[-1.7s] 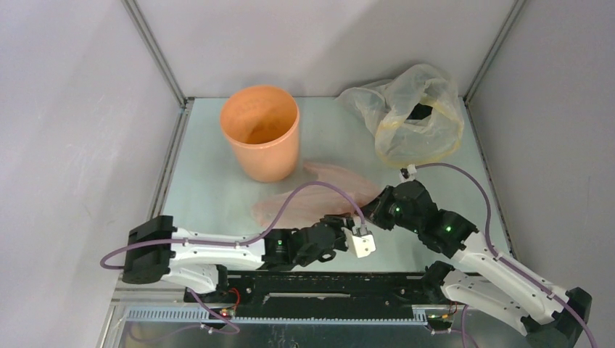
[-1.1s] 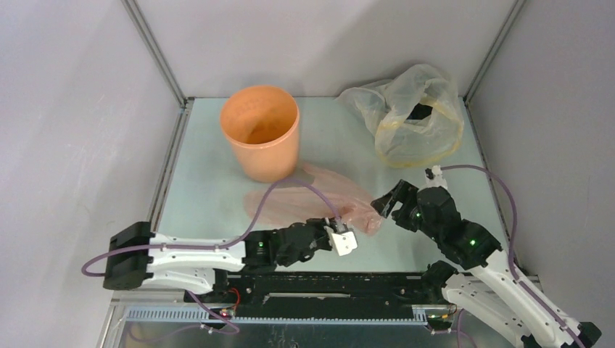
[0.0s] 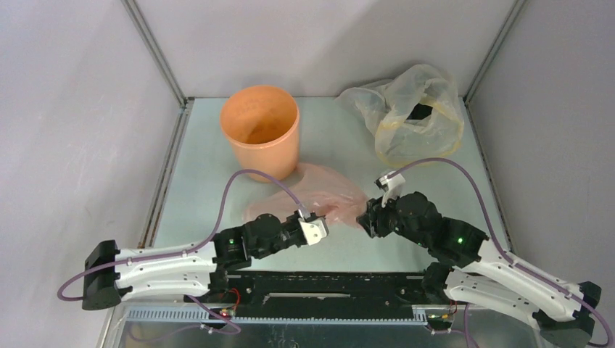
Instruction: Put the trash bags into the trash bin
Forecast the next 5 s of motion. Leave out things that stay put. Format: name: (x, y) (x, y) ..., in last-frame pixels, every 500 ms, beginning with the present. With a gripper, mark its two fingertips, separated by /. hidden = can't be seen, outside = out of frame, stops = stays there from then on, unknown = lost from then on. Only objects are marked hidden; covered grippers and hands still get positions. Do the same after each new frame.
pink plastic trash bag: (313, 198) (317, 200) (321, 202) (324, 202) (326, 204) (342, 200) (334, 202) (329, 205) (338, 200) stops
robot's left gripper: (325, 217)/(325, 217) (307, 219)/(307, 219) (290, 208)/(290, 208) (275, 196)/(275, 196) (312, 177)/(312, 177) (349, 164)/(349, 164) (342, 171)/(342, 171) (321, 159)/(329, 167) (267, 153)/(296, 165) (292, 161)/(318, 175) (327, 136)/(352, 151)
robot's right gripper: (358, 218)/(367, 212) (384, 196)/(387, 196) (390, 197)/(392, 198) (406, 196)/(411, 198) (387, 194)/(406, 196) (367, 203)/(385, 193) (360, 190)/(380, 173) (357, 175)/(357, 175) (356, 163)/(379, 168) (379, 192)/(404, 202) (384, 225)/(402, 242)

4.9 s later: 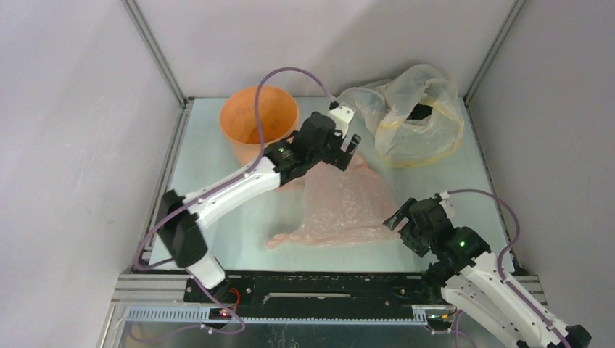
pink plastic trash bag: (341, 203) (346, 204) (350, 204) (353, 204) (353, 201) (352, 198) (333, 186) (283, 168) (252, 147) stops
robot's left gripper: (324, 138)/(349, 153) (333, 135)/(356, 149) (338, 142)/(360, 154) (341, 153)/(363, 161) (352, 171)/(369, 175) (366, 190)/(366, 190) (346, 160)/(346, 160) (272, 137)/(272, 137) (240, 107)/(240, 107) (255, 106)/(255, 106) (262, 123)/(262, 123)
robot's right gripper: (385, 222)/(404, 240) (382, 225)/(396, 241) (406, 228)/(406, 228) (407, 227)/(407, 227) (403, 224)/(403, 224) (395, 210)/(395, 210) (368, 184)/(368, 184) (308, 147)/(308, 147) (260, 104)/(260, 104) (271, 125)/(271, 125) (276, 116)/(288, 113)

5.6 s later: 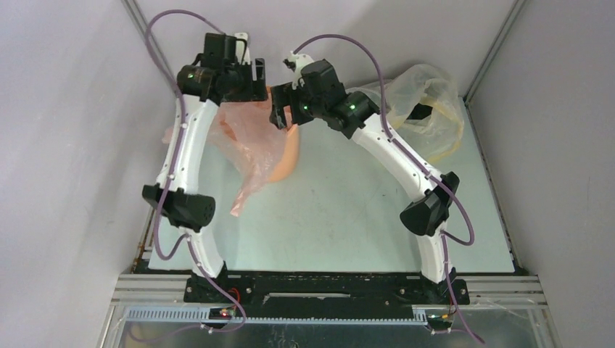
pink plastic trash bag: (248, 140) (249, 135) (242, 130) (259, 121) (295, 138) (316, 158) (319, 157) (325, 154) (327, 154) (326, 154) (327, 160)
orange trash bin: (261, 133) (262, 133) (263, 133) (280, 141) (315, 164) (335, 177) stops
robot's left gripper: (242, 96)/(266, 96) (214, 110)/(244, 108) (180, 137)/(212, 131) (179, 145)/(211, 139) (196, 150)/(225, 148) (226, 154)/(252, 155) (233, 137)/(260, 140) (248, 124)/(271, 128) (259, 111)/(285, 118) (270, 117)/(287, 121) (259, 128)/(259, 128)
robot's right gripper: (272, 118)/(296, 110) (290, 106)/(313, 105) (293, 118)/(304, 118) (317, 123)/(317, 123) (363, 150)/(363, 150) (369, 154)/(381, 152) (371, 143)/(399, 139) (333, 155)/(362, 137) (348, 132)/(379, 122) (354, 124)/(360, 122) (389, 137)/(389, 137)

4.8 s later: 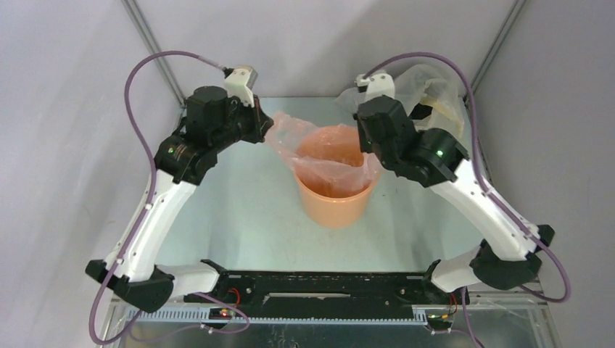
pink plastic trash bag: (325, 154) (330, 170) (330, 177) (329, 177) (330, 182) (332, 184) stops
robot's left gripper: (273, 121)/(273, 121) (251, 151)/(251, 151) (265, 173)/(265, 173) (264, 166)/(264, 166) (266, 177)/(266, 177) (268, 186)/(268, 186) (273, 178)/(273, 178) (271, 161)/(274, 161) (248, 168)/(271, 165) (247, 164)/(270, 165) (252, 172)/(275, 174)
robot's right gripper: (367, 128)/(367, 128) (406, 161)/(407, 161) (388, 186)/(404, 184) (384, 174)/(406, 172) (378, 205)/(396, 204) (387, 197)/(404, 197) (392, 184)/(410, 186) (382, 185)/(406, 181) (380, 174)/(402, 165) (329, 179)/(342, 161) (320, 171)/(327, 156)

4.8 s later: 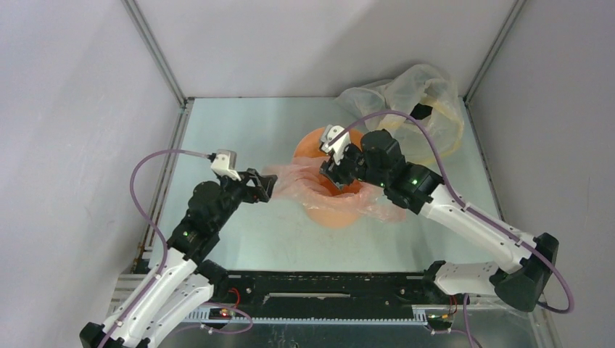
pink plastic trash bag: (334, 185) (334, 184) (334, 179) (332, 172) (332, 168) (333, 166) (334, 166) (335, 167) (338, 164) stops
robot's left gripper: (252, 172)/(275, 175) (256, 176)/(274, 176) (268, 173)/(269, 173) (274, 161)/(274, 161) (278, 165)/(278, 165) (284, 168)/(284, 168) stops
robot's right gripper: (320, 171)/(329, 155) (320, 159)/(320, 159) (323, 139)/(323, 139) (328, 123)/(328, 123) (327, 120)/(327, 120) (331, 121)/(331, 121) (339, 117)/(354, 107) (351, 141)/(358, 136) (370, 135)/(372, 134) (371, 132)/(371, 132) (381, 126)/(381, 126)

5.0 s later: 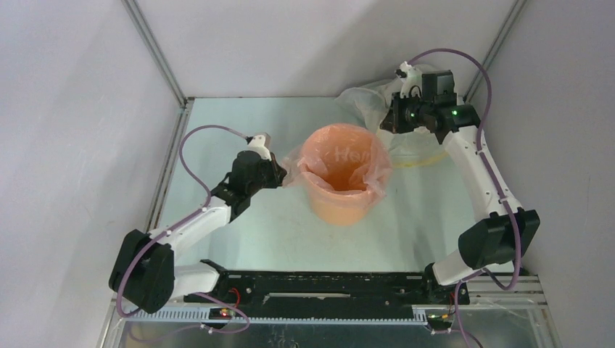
robot's right gripper: (381, 126)/(381, 126) (377, 128)/(383, 127) (364, 138)/(375, 132) (376, 132)/(376, 132) (385, 131)/(385, 131) (382, 149)/(383, 149) (402, 130)/(424, 132) (391, 160)/(407, 162) (394, 173)/(396, 173) (398, 199)/(398, 199) (389, 204)/(389, 204)

